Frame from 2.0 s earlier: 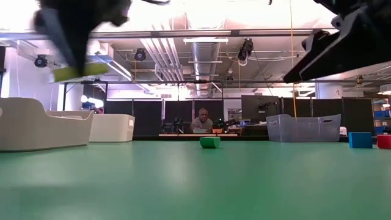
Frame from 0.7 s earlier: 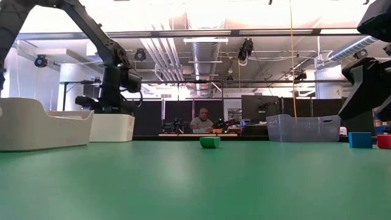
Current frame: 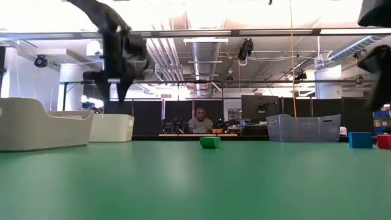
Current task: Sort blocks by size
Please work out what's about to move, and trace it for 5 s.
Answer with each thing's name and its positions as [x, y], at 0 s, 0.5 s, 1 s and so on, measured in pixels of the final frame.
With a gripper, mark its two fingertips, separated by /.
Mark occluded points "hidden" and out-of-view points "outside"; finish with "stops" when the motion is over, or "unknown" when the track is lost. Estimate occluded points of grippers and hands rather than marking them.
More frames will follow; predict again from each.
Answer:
long blue block: hidden hidden hidden hidden hidden hidden hidden hidden [146, 40] [97, 99] [99, 103]
left gripper: [106, 104]/[121, 105] [144, 59]/[138, 70] [164, 39]/[159, 48] [183, 19]/[180, 25] [221, 12]/[213, 27] [283, 7]/[279, 14] outside outside [140, 52]/[144, 57] [89, 108]/[95, 109] [94, 112]/[100, 113]
right gripper: [370, 109]/[390, 113] outside outside outside outside outside outside outside [287, 11]/[289, 14] [289, 26]/[292, 31] [290, 28]/[293, 33]

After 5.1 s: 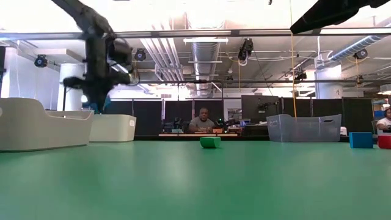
left gripper: [96, 111]/[102, 112] [101, 118]/[109, 119] [108, 130]/[116, 130] [111, 116]/[120, 118] [113, 102]/[124, 105] [120, 85]/[131, 89] [147, 51]/[152, 55] [174, 17]/[174, 21] outside outside outside
right gripper: [290, 29]/[293, 34] [304, 53]/[307, 57] [334, 77]/[347, 81] [352, 94]/[363, 97] [370, 110]/[378, 112] [385, 123]/[390, 125] outside outside outside outside outside

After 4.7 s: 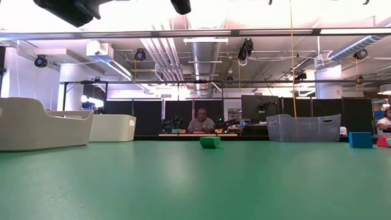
long red block: hidden hidden [96, 97] [99, 111] hidden hidden hidden hidden hidden hidden hidden
left gripper: outside outside [98, 98]/[104, 100] [99, 114]/[106, 115] [102, 126]/[109, 127] [100, 107]/[114, 107] [103, 77]/[114, 75] outside outside outside outside
right gripper: outside outside [253, 31]/[260, 50] [256, 47]/[262, 61] [257, 58]/[264, 71] [257, 61]/[264, 73] [255, 62]/[262, 73] [253, 63]/[260, 74] [254, 64]/[261, 75] [256, 66]/[262, 76] [258, 68]/[264, 78]

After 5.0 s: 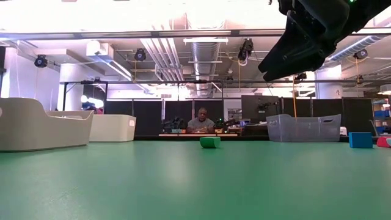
long dark green block: hidden hidden hidden hidden [80, 52] [111, 92] hidden hidden hidden hidden hidden
left gripper: outside outside outside outside [78, 52]/[86, 52] [108, 98]/[115, 99] [106, 124]/[114, 124] [100, 123]/[116, 125] [134, 84]/[147, 84] [154, 13]/[153, 31] [172, 15]/[167, 33]
right gripper: [258, 68]/[264, 78] [259, 69]/[264, 79] [261, 73]/[266, 81] [264, 79]/[269, 87] [265, 82]/[268, 89] [268, 89]/[271, 92] [274, 96]/[277, 98] [296, 109]/[300, 111] [343, 120]/[335, 112] [362, 133]/[346, 126] [374, 147]/[357, 142]

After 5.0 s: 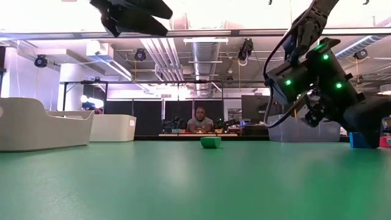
blue cube: [360, 140] [345, 135] [287, 96] [299, 114] [296, 129] hidden hidden hidden hidden hidden hidden
green half-round block: [210, 142] [210, 142] [210, 142] [210, 142] [210, 142] [210, 142] [210, 142] [210, 142] [210, 142] [212, 137] [251, 111]
left gripper: [172, 15]/[167, 33] [186, 35]/[177, 48] [190, 39]/[180, 51] [189, 51]/[180, 63] [179, 23]/[176, 47] [179, 18]/[174, 49] [181, 13]/[175, 44] [176, 17]/[173, 46] [171, 20]/[168, 48] stops
right gripper: [374, 147]/[357, 142] [349, 142]/[341, 138] [288, 101]/[285, 98] [301, 120]/[296, 118] [301, 129]/[290, 129] [294, 108]/[282, 107] [268, 85]/[257, 81] [231, 106]/[222, 101] [209, 138]/[201, 135] [210, 143]/[204, 139] [254, 115]/[245, 113]

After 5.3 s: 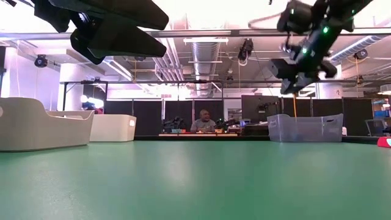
green half-round block: [288, 90] [293, 118] [292, 130] hidden hidden hidden hidden hidden hidden hidden hidden
light blue half-round block: [390, 142] [390, 142] [390, 142] [390, 142] [390, 142] [390, 142] [390, 142] [388, 143] [346, 141] stops
right gripper: [294, 92]/[283, 94] [299, 121]/[287, 119] [299, 133]/[284, 131] [310, 118]/[291, 116] [347, 103]/[330, 103] [374, 123]/[364, 121] [390, 141]/[390, 136] [390, 141]/[386, 139] [384, 121]/[376, 119] [380, 135]/[371, 133] [386, 142]/[377, 138]

